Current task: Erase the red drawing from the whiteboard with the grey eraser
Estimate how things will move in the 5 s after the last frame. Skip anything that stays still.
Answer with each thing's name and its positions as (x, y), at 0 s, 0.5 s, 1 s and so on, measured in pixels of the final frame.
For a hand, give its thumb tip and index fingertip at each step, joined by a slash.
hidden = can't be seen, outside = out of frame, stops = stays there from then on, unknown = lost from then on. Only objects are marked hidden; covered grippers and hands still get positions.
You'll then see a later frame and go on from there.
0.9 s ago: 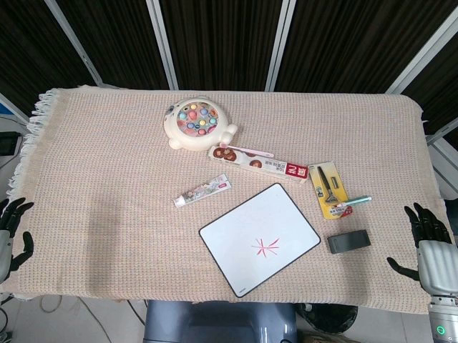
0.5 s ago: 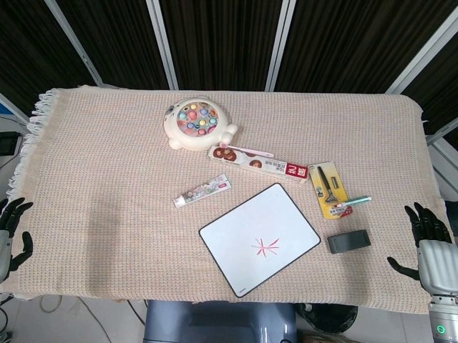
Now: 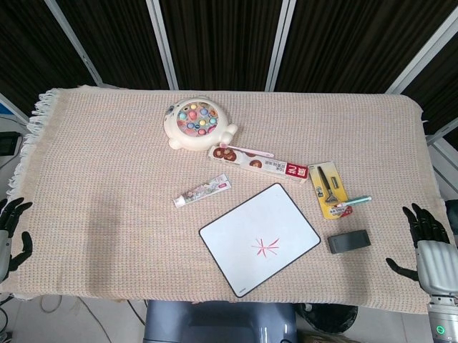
grey eraser: (349, 242) (349, 242) (349, 242) (349, 242) (349, 242) (349, 242) (347, 240) (333, 234) (295, 229) (267, 234) (262, 243)
right robot hand: (386, 259)/(404, 207) (371, 266)/(373, 214) (357, 263)/(351, 218) (351, 256)/(341, 221) (353, 255)/(343, 224) (352, 253)/(343, 227) (348, 250)/(342, 230) (334, 243)/(328, 225) (298, 238)/(289, 221) (270, 243)/(261, 227) (265, 252)/(255, 235)

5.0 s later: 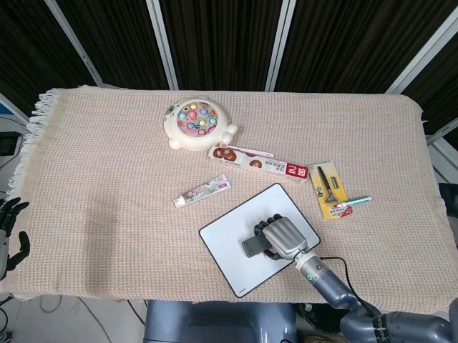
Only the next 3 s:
grey eraser: (262, 243) (273, 252) (279, 238) (293, 227) (316, 223) (342, 229) (349, 236)
right robot hand: (265, 252)/(255, 235) (276, 261)/(266, 244) (281, 247)/(273, 230) (293, 237)/(287, 219) (316, 232)/(310, 214) (342, 239)/(336, 218) (350, 247)/(341, 214)

